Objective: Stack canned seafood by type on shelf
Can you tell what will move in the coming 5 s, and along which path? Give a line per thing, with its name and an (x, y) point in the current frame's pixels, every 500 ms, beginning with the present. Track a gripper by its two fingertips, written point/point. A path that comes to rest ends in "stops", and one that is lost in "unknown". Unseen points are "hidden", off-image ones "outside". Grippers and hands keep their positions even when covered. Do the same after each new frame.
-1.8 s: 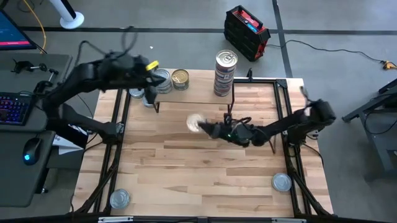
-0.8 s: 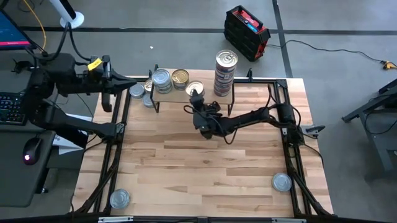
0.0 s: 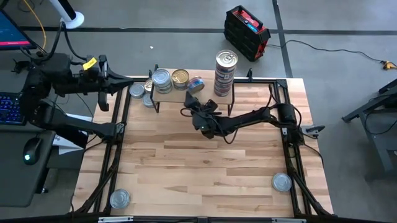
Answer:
robot's left gripper: (135, 80)/(135, 80) (159, 91)/(159, 91) (191, 85)/(191, 85) (193, 83)/(193, 83) (179, 77)/(179, 77) (177, 81)/(177, 81) (185, 83)/(185, 83) (184, 74)/(184, 74) (185, 78)/(185, 78) (186, 80)/(186, 80) (188, 82)/(188, 82)
robot's right gripper: (188, 91)/(195, 98) (195, 87)/(209, 86) (219, 93)/(233, 91) (223, 99)/(236, 97) (197, 108)/(209, 103) (190, 106)/(201, 98) (200, 98)/(201, 97) (201, 91)/(201, 91) (198, 92)/(198, 92) stops

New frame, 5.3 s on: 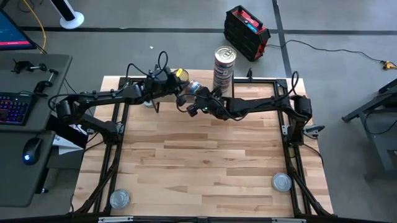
small blue-label can: (194, 89) (194, 90) (194, 91) (194, 92) (194, 92) (194, 91) (198, 89) (201, 87) stops
robot's left gripper: (189, 84)/(189, 84) (192, 86)/(192, 86) (193, 88)/(193, 88) (194, 86)/(194, 86) (180, 98)/(180, 98) (187, 97)/(187, 97) (192, 95)/(192, 95) (196, 92)/(196, 92) (171, 109)/(171, 109) (147, 107)/(147, 107) (142, 100)/(142, 100)
robot's right gripper: (195, 94)/(195, 94) (195, 95)/(195, 95) (200, 97)/(200, 97) (205, 97)/(205, 97) (218, 97)/(218, 97) (225, 98)/(225, 98) (224, 101)/(224, 101) stops

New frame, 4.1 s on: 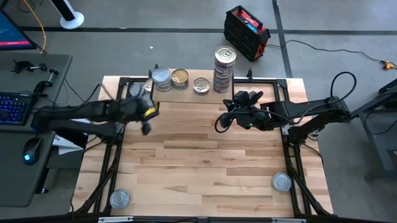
small blue-label can: (202, 86) (202, 86) (202, 86) (202, 86) (202, 86) (202, 86) (204, 86) (205, 86) (210, 87) stops
flat silver can: (149, 100) (149, 100) (149, 100) (149, 100) (149, 100) (149, 100) (150, 102) (152, 108) (161, 125) (169, 150) (176, 156)
wooden shelf with black legs: (193, 89) (193, 89) (193, 89) (193, 89) (193, 89) (193, 89) (195, 89) (197, 89) (202, 90) stops
stack of red-label cans: (224, 69) (224, 69) (224, 69) (224, 69) (224, 69) (224, 69) (226, 69) (228, 69) (233, 69) stops
robot's left gripper: (159, 113)/(159, 113) (146, 106)/(146, 106) (141, 101)/(141, 101) (145, 100)/(145, 100) (146, 99)/(146, 99) (148, 102)/(148, 102) (149, 108)/(149, 108) (148, 113)/(148, 113) (158, 128)/(158, 128) (167, 153)/(167, 153) (191, 159)/(191, 159)
robot's right gripper: (224, 101)/(224, 101) (224, 100)/(224, 100) (223, 102)/(223, 102) (222, 101)/(222, 101) (221, 101)/(221, 101) (221, 101)/(221, 101) (221, 102)/(221, 102) (220, 104)/(220, 104) (220, 106)/(220, 106) (216, 119)/(216, 119) (213, 159)/(213, 159)

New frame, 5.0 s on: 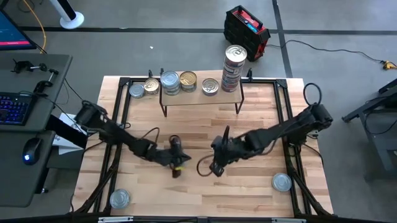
flat silver can: (176, 156) (176, 158) (176, 159) (177, 159) (176, 160) (172, 160) (178, 155) (182, 151) (183, 149) (183, 148) (175, 105)
robot's left gripper: (191, 159)/(191, 159) (182, 158)/(182, 158) (168, 161)/(168, 161) (169, 158)/(169, 158) (167, 159)/(167, 159) (171, 157)/(171, 157) (164, 152)/(164, 152) (162, 157)/(162, 157) (163, 155)/(163, 155) (165, 151)/(165, 151) (167, 138)/(167, 138)
robot's right gripper: (213, 159)/(213, 159) (233, 165)/(233, 165) (211, 160)/(211, 160) (196, 159)/(196, 159) (184, 161)/(184, 161) (178, 161)/(178, 161) (181, 153)/(181, 153) (182, 155)/(178, 147) (186, 152)/(180, 142) (186, 153)/(184, 149) (176, 113)/(175, 108)

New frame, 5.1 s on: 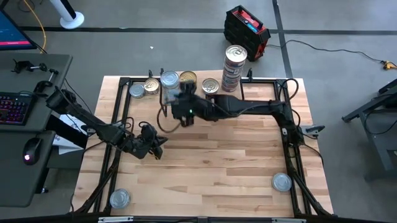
flat silver can: (174, 95) (171, 89) (169, 82) (168, 77) stops
flat silver can: (120, 199) (120, 199) (120, 199) (120, 199) (120, 199) (120, 199) (120, 199) (127, 194) (149, 179) (163, 169) (164, 168)
robot's left gripper: (167, 139)/(167, 139) (168, 142)/(168, 142) (168, 141)/(168, 141) (168, 140)/(168, 140) (171, 137)/(171, 137) (152, 106)/(152, 106) (141, 181)/(141, 181) (120, 195)/(120, 195) (149, 179)/(149, 179) (186, 155)/(186, 155) (175, 151)/(175, 151)
robot's right gripper: (176, 102)/(176, 97) (170, 82)/(170, 77) (170, 88)/(169, 78) (169, 86)/(169, 75) (169, 85)/(170, 74) (186, 98)/(188, 90) (215, 149)/(215, 149) (223, 156)/(223, 156) (238, 150)/(238, 150) (238, 146)/(238, 146) (228, 140)/(228, 140)

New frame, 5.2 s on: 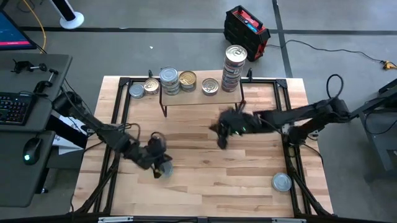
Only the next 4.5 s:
flat silver can: (164, 168) (164, 168) (164, 168) (164, 168) (164, 168) (164, 168) (164, 168) (164, 168) (177, 164) (190, 159)
robot's left gripper: (172, 158)/(172, 158) (175, 148)/(175, 148) (184, 86)/(184, 86) (193, 81)/(193, 81) (191, 81)/(191, 81) (198, 83)/(198, 83) (175, 149)/(175, 149) (155, 168)/(155, 168) (168, 171)/(168, 171) (191, 159)/(191, 159)
robot's right gripper: (210, 128)/(210, 128) (189, 96)/(189, 96) (210, 109)/(210, 109) (215, 120)/(215, 120) (215, 122)/(215, 122) (215, 122)/(215, 122) (211, 145)/(211, 145) (200, 153)/(200, 153) (203, 154)/(203, 154) (205, 158)/(205, 158)

